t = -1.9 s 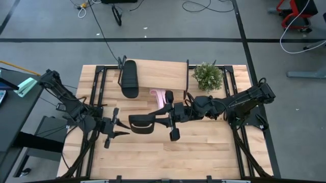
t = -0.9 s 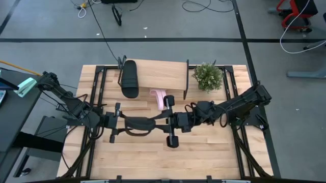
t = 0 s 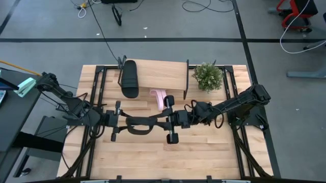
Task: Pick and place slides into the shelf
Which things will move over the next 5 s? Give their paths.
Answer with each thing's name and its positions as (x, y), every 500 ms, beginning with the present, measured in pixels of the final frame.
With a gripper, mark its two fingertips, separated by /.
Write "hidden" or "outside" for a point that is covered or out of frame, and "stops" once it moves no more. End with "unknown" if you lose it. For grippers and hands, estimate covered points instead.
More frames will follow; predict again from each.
black slide sandal: (141, 125) (141, 127) (143, 121) (145, 113) (145, 116) (146, 124) (146, 127) (146, 127) (145, 126) (145, 124) (144, 123)
robot's left gripper: (135, 119)/(134, 127) (137, 119)/(137, 122) (138, 117)/(138, 120) (135, 114)/(135, 117) (126, 118)/(127, 120) (127, 119)/(127, 122) (129, 119)/(129, 121) stops
robot's right gripper: (151, 122)/(150, 119) (150, 126)/(149, 120) (159, 126)/(157, 115) (167, 120)/(166, 110) (162, 117)/(162, 107) (157, 118)/(157, 109) (158, 123)/(157, 114) (162, 129)/(161, 121) (163, 131)/(163, 123) (161, 127)/(161, 120) (161, 121)/(161, 119)

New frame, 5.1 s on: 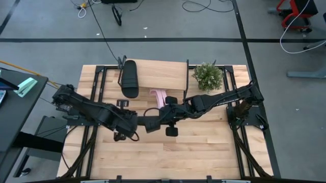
black slide sandal: (144, 123) (143, 115) (140, 87) (150, 75) (171, 76) (157, 78) (150, 80) (150, 79) (148, 77) (148, 75) (149, 74)
robot's left gripper: (128, 116)/(128, 121) (121, 110)/(122, 115) (120, 85)/(122, 89) (121, 91)/(123, 94) (124, 91)/(126, 94) (123, 90)/(125, 92) stops
robot's right gripper: (161, 121)/(161, 119) (162, 115)/(162, 113) (158, 92)/(159, 90) (162, 83)/(164, 82) (180, 91)/(181, 91) (160, 95)/(160, 95) (154, 94)/(154, 94) (154, 91)/(155, 91) (150, 87)/(151, 88) (152, 86)/(152, 87) (152, 84)/(153, 85)

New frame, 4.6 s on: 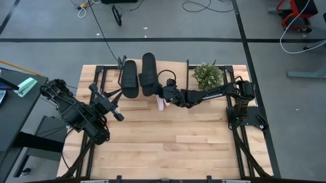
robot's left gripper: (122, 88)/(124, 90) (123, 89)/(124, 90) (123, 89)/(124, 90) (123, 89)/(123, 89) (123, 82)/(124, 83) stops
robot's right gripper: (152, 86)/(152, 86) (152, 84)/(153, 85) (151, 86)/(152, 86) (149, 87)/(150, 87) (148, 87)/(150, 88) (146, 89)/(149, 90) (146, 89)/(149, 90) (143, 92)/(147, 94) (142, 94)/(147, 96) (142, 96)/(147, 97) (142, 99)/(146, 100)

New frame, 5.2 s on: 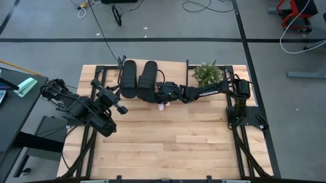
robot's left gripper: (124, 83)/(125, 84) (124, 85)/(125, 85) (128, 102)/(128, 102) (134, 118)/(134, 119) (135, 123)/(135, 124) (136, 120)/(136, 121) (137, 118)/(137, 118) stops
robot's right gripper: (143, 99)/(147, 100) (154, 104)/(161, 102) (176, 114)/(183, 107) (170, 114)/(176, 106) (167, 110)/(173, 103) (168, 111)/(175, 105) (164, 107)/(171, 104) (158, 108)/(166, 105) (162, 108)/(169, 104) stops

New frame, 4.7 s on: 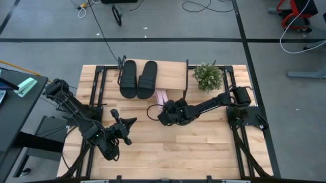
pink slide sandal: (164, 94) (164, 94) (164, 94) (164, 97) (165, 100) (167, 103) (170, 110) (173, 116) (172, 96) (172, 76) (171, 56)
robot's right gripper: (163, 108)/(170, 103) (165, 109)/(172, 103) (164, 106)/(170, 101) (164, 103)/(169, 100) (166, 105)/(167, 104) (170, 125)/(172, 124) (179, 136)/(180, 135) (180, 133)/(182, 132) (180, 99)/(182, 97) (181, 80)/(183, 78) (179, 73)/(181, 71)

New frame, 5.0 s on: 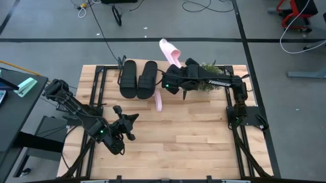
pink slide sandal: (171, 56) (168, 62) (167, 58) (166, 51) (159, 43) (170, 55) (168, 60) (162, 57) (160, 58) (162, 64) (167, 65)
robot's right gripper: (179, 73)/(181, 71) (176, 77)/(177, 76) (176, 77)/(177, 75) (175, 79)/(177, 77) (160, 64)/(162, 63) (171, 72)/(173, 71) (172, 75)/(173, 74) (170, 74)/(171, 72) (171, 73)/(171, 71) (170, 78)/(171, 77) (170, 81)/(171, 80)

